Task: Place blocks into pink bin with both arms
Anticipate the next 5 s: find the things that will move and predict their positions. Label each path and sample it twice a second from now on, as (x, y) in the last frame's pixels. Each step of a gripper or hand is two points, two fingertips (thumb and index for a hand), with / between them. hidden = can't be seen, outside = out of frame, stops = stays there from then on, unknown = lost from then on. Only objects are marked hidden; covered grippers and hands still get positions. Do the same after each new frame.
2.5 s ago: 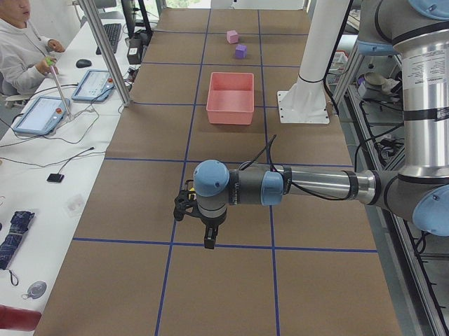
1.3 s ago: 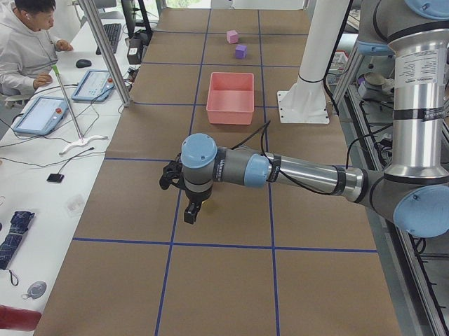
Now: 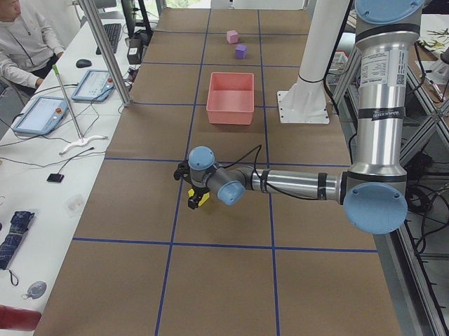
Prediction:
yellow block: (199, 197) (199, 197) (199, 197) (199, 191) (199, 165) (199, 139) (207, 120) (226, 110) (237, 104) stops
human hand on the left: (44, 80)/(46, 84) (44, 81)/(45, 85) (44, 81)/(45, 85) (54, 66)/(57, 69) (65, 64)/(70, 67) (77, 62)/(83, 65) (84, 60)/(91, 64) stops
robot's left gripper: (196, 206)/(208, 190) (199, 203)/(210, 187) (194, 202)/(206, 187) (194, 202)/(205, 188) (192, 189)/(199, 179) (186, 153)/(192, 142) (211, 113)/(213, 103) (227, 102)/(229, 92) (230, 100)/(232, 85) stops
robot's right gripper: (231, 2)/outside (231, 2)/outside (231, 2)/outside (232, 2)/outside (232, 2)/outside (232, 2)/outside (232, 3)/outside (232, 4)/outside (231, 7)/(231, 2) (230, 20)/(229, 14) (232, 30)/(229, 24)

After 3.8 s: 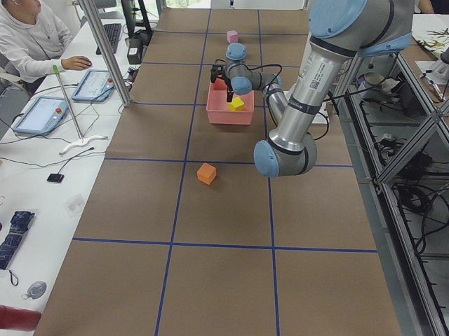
pink block: (232, 36) (232, 36) (232, 36) (232, 36) (232, 36) (232, 36) (231, 35) (229, 34) (229, 35) (229, 40) (229, 50)
robot's left gripper: (229, 102)/(231, 88) (231, 99)/(233, 85) (231, 99)/(233, 85) (231, 99)/(233, 85) (231, 99)/(233, 85) (231, 100)/(233, 85) (230, 99)/(232, 84) (221, 103)/(225, 88) (213, 129)/(222, 116) (210, 141)/(221, 128) (207, 150)/(218, 137)
robot's right gripper: (232, 5)/(231, 0) (230, 13)/(229, 8) (231, 27)/(229, 21) (232, 32)/(229, 26) (234, 34)/(231, 29) (235, 38)/(232, 32) (235, 39)/(233, 34) (233, 37)/(231, 34) (230, 35)/(229, 33) (231, 40)/(232, 38) (229, 47)/(231, 45)

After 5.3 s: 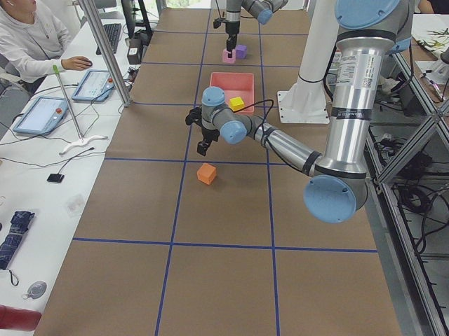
orange block: (206, 174) (206, 174) (206, 174) (206, 174) (207, 174) (207, 174) (207, 175) (208, 168) (212, 145) (216, 122) (219, 103)
pink block: (229, 56) (233, 68) (238, 80) (241, 89) (241, 89) (241, 89) (241, 89) (241, 89) hidden hidden hidden
human hand on the left: (86, 60)/(93, 64) (85, 60)/(92, 64) (85, 60)/(92, 64) (82, 60)/(88, 64) (68, 59)/(68, 63) (55, 58)/(48, 63) (46, 57)/(36, 63) stops
robot's left gripper: (204, 155)/(215, 142) (198, 163)/(210, 150) (196, 170)/(208, 157) (194, 177)/(206, 164) (194, 178)/(204, 165) (198, 178)/(208, 163) (201, 180)/(211, 166) (200, 183)/(210, 170) (203, 173)/(210, 164) (207, 142)/(214, 133) (219, 106)/(223, 96)
robot's right gripper: (230, 58)/(232, 54) (233, 75)/(236, 70) (231, 78)/(236, 70) (227, 70)/(231, 62) (226, 68)/(231, 60) (226, 68)/(231, 60) (226, 67)/(230, 59) (220, 57)/(222, 49) (218, 44)/(218, 36) (223, 42)/(221, 34) (225, 43)/(224, 36)

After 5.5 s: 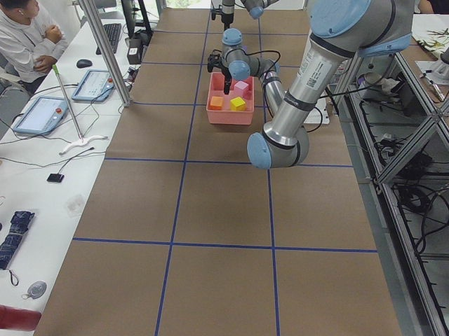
purple block: hidden hidden hidden hidden hidden hidden hidden hidden hidden (226, 63) (221, 86)
robot's left gripper: (226, 95)/(229, 81) (228, 91)/(229, 78) (228, 92)/(230, 78) (229, 92)/(231, 79) (229, 93)/(231, 79) (229, 94)/(231, 80) (227, 95)/(230, 81) (218, 112)/(225, 99) (208, 135)/(219, 122) (202, 149)/(216, 137) (201, 152)/(215, 139)
robot's right gripper: (226, 43)/(226, 36) (232, 48)/(235, 42) (238, 49)/(241, 43) (240, 53)/(244, 46) (240, 54)/(244, 47) (240, 55)/(244, 48) (239, 54)/(242, 50) (233, 54)/(235, 51) (225, 56)/(228, 53) (226, 63)/(230, 60) (227, 63)/(231, 56)

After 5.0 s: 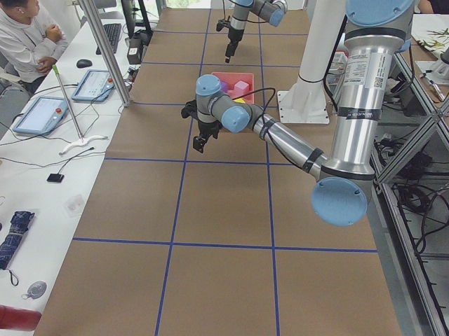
robot's left gripper: (201, 152)/(214, 139) (195, 173)/(206, 158) (187, 209)/(200, 191) (196, 230)/(207, 208) (201, 236)/(209, 211) stops
robot's right gripper: (226, 62)/(231, 55) (218, 46)/(220, 38) (214, 22)/(213, 14) (218, 3)/outside (224, 4)/outside stops

